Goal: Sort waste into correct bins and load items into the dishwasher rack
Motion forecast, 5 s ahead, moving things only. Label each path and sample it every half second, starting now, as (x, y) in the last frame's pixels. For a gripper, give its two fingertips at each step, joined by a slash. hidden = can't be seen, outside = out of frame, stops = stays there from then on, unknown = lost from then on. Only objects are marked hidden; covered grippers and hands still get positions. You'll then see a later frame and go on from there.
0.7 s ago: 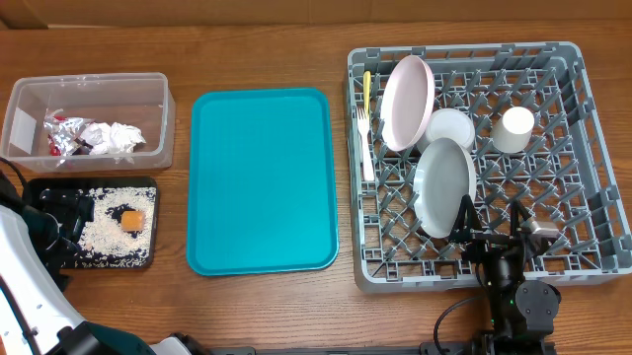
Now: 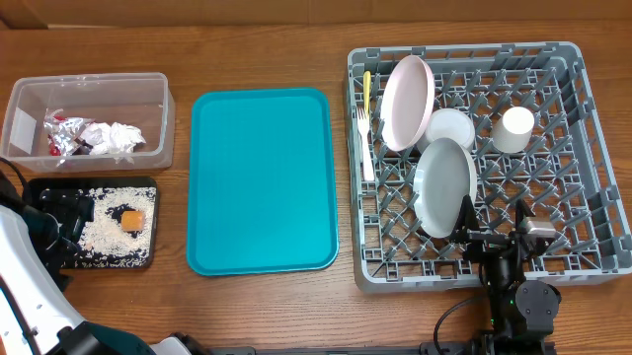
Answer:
robot's left gripper: (73, 276)/(91, 221) (73, 276)/(91, 221) (73, 276)/(91, 221) (71, 259)/(91, 203) (145, 171)/(199, 141) (129, 186)/(193, 168) (147, 176)/(213, 179) (146, 197)/(205, 194) (141, 204)/(197, 196) (143, 216)/(195, 204) (143, 216)/(195, 204)

